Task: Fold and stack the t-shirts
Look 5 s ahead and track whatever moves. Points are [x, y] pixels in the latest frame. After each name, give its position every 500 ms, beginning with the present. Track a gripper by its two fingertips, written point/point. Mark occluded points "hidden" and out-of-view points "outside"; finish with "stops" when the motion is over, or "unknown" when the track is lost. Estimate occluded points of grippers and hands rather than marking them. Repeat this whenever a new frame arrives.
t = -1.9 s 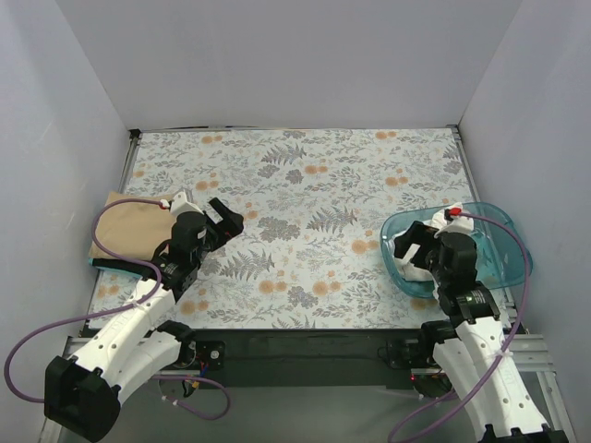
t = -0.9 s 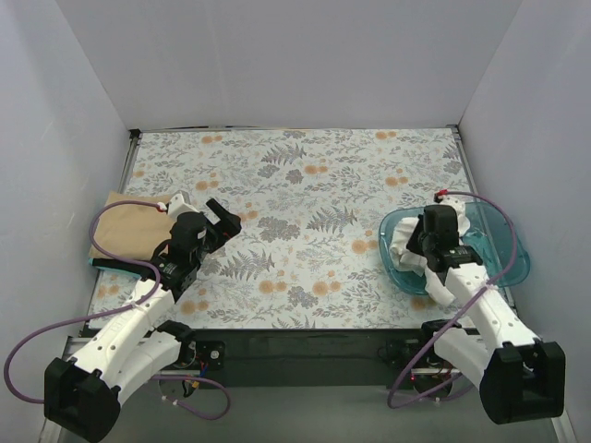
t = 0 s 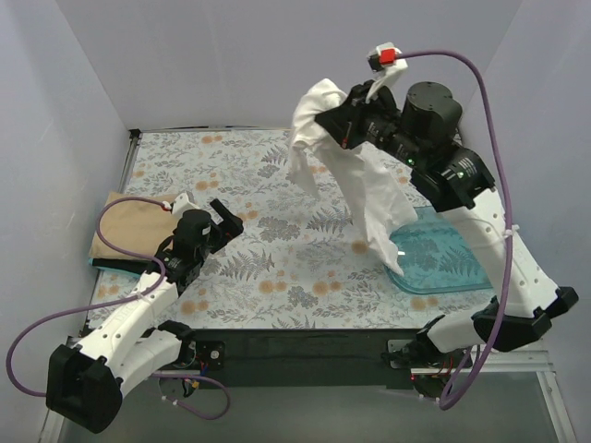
white t-shirt: [356, 175] [320, 193] [307, 205] [304, 210] [302, 209] [302, 209] [299, 207] [301, 202] [306, 203] [310, 204] [304, 207]
robot's left gripper: [216, 237]/[241, 219] [213, 237]/[239, 219] [215, 240]/[240, 222] [219, 242]/[245, 224] [231, 242]/[256, 224] [226, 237]/[252, 220] [224, 225]/[250, 207] [229, 206]/[256, 187] [257, 174]/[281, 161] [277, 168]/[278, 168] [212, 117]/[214, 116]
robot's right gripper: [320, 114]/[321, 114] [307, 141]/[308, 141] [298, 154]/[299, 153] [303, 190]/[329, 182] [315, 261]/[337, 248] [321, 267]/[335, 258] [330, 258]/[330, 258] [349, 228]/[349, 228] [369, 227]/[369, 227] [375, 229]/[375, 229] [400, 184]/[400, 184]

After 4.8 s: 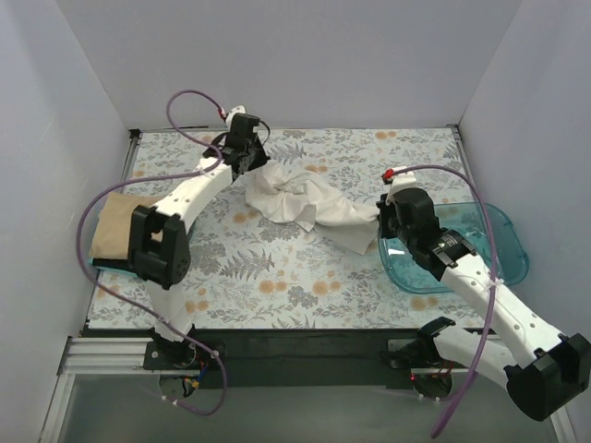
white t-shirt: [312, 205] [293, 210] [286, 215] [300, 205] [298, 206] [298, 206] [298, 206] [301, 202] [303, 195] [298, 188] [298, 188]
robot's left gripper: [262, 159]/[264, 158] [174, 117]/[176, 116] [165, 107]/[166, 106] [215, 140]/[240, 128] [202, 162]/[229, 142] [210, 276]/[235, 254] [218, 282]/[232, 270] [227, 250]/[228, 249] [213, 200]/[214, 199] [204, 207]/[205, 206] [205, 210]/[206, 209]
robot's right gripper: [381, 216]/[381, 216] [421, 171]/[421, 171] [419, 156]/[419, 156] [380, 141]/[407, 137] [386, 158]/[417, 158] [382, 200]/[410, 199] [382, 206]/[410, 205] [382, 210]/[410, 207] [355, 209]/[383, 203] [335, 213]/[362, 210] [349, 218]/[367, 216]

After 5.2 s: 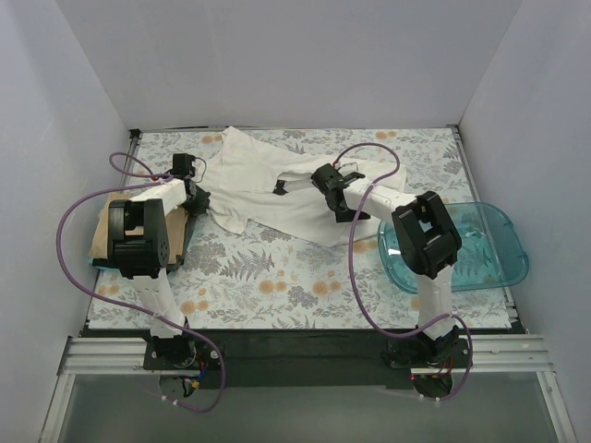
white t-shirt: [298, 188] [298, 188] [300, 189] [300, 189] [300, 189] [299, 189] [290, 170] [268, 170] [252, 209] [266, 243] [289, 234]
robot's left gripper: [206, 210]/[206, 208] [206, 209]/[207, 208] [205, 209]/[206, 208] [205, 209]/[206, 208] [205, 209]/[206, 208] [205, 209]/[206, 208] [189, 183]/[190, 182] [118, 71]/[118, 70] outside [62, 60]/[63, 59] [201, 135]/[202, 134]
robot's right gripper: [352, 219]/[368, 217] [354, 230]/[365, 229] [363, 260]/[373, 259] [350, 233]/[362, 233] [363, 230]/[374, 230] [369, 223]/[369, 223] [374, 182]/[374, 182] [437, 108]/[437, 108] [529, 114]/[529, 114] [466, 109]/[466, 109] [399, 146]/[399, 146]

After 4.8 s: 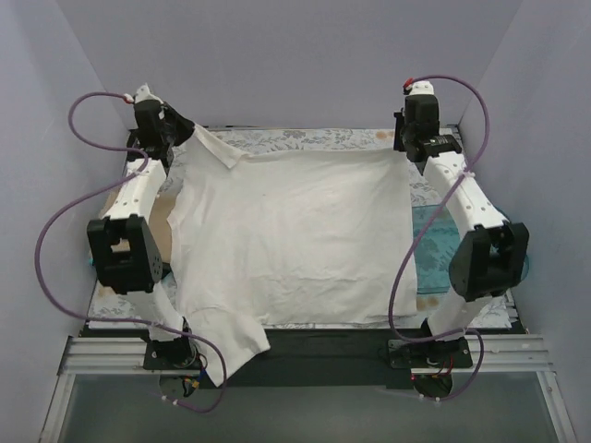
white t-shirt: [289, 241] [288, 225] [288, 225] [287, 236] [286, 242] [286, 243] [286, 243] [284, 225] [282, 213] stops
robot's left gripper: [190, 122]/[192, 122] [215, 146]/[216, 145] [215, 149]/[216, 148] [218, 157]/[219, 156] [206, 205]/[207, 203] [196, 226]/[212, 205] [214, 195]/[233, 175] [217, 192]/[236, 174] [216, 165]/[234, 147] [224, 165]/[248, 147] [227, 243]/[252, 226]
robot's right gripper: [404, 138]/[404, 138] [389, 150]/[389, 150] [388, 140]/[388, 140] [395, 153]/[395, 153] [402, 177]/[402, 177] [395, 186]/[409, 184] [379, 175]/[385, 175] [380, 179]/[381, 179] [378, 162]/[380, 162] [361, 156]/[372, 153] [319, 236]/[321, 235]

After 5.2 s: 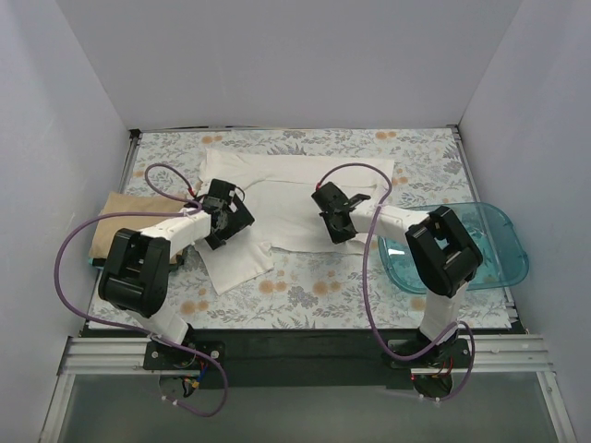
robot's left gripper: [224, 242]/[248, 224] [218, 243]/[242, 224] [216, 246]/[239, 227] [215, 247]/[238, 227] [213, 247]/[237, 227] [214, 246]/[238, 226] [212, 265]/[234, 241] [199, 308]/[218, 282] [209, 287]/[210, 286] [210, 280]/[211, 278] [210, 279]/[211, 277]
robot's right gripper: [342, 239]/[344, 238] [378, 239]/[380, 239] [373, 236]/[378, 235] [350, 229]/[357, 226] [380, 231]/[384, 229] [373, 219]/[382, 215] [348, 231]/[358, 227] [355, 240]/[366, 237] [364, 243]/[375, 239] [366, 255]/[380, 253] [364, 254]/[377, 253]

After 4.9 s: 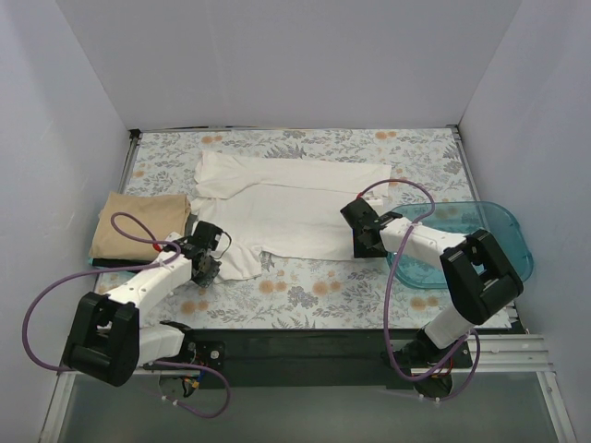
white t-shirt: [284, 212] [285, 211] [286, 206] [287, 198] [289, 190] [290, 187] [290, 186] [291, 185] [293, 179] [291, 181] [284, 200]
robot's left gripper: [210, 278]/[211, 277] [210, 269]/[211, 267] [213, 242]/[214, 241] [220, 204]/[221, 203] [221, 167]/[222, 166] [228, 143]/[229, 143] [214, 151]/[237, 135] [219, 187]/[241, 171] [222, 177]/[242, 160] [231, 153]/[248, 134] [247, 148]/[260, 129]
robot's right gripper: [364, 254]/[377, 254] [367, 251]/[367, 251] [369, 242]/[369, 242] [369, 216]/[369, 216] [371, 201]/[371, 201] [371, 194]/[371, 194] [366, 176]/[382, 172] [340, 200]/[365, 193] [355, 196]/[381, 193] [328, 230]/[353, 224] [285, 338]/[298, 312]

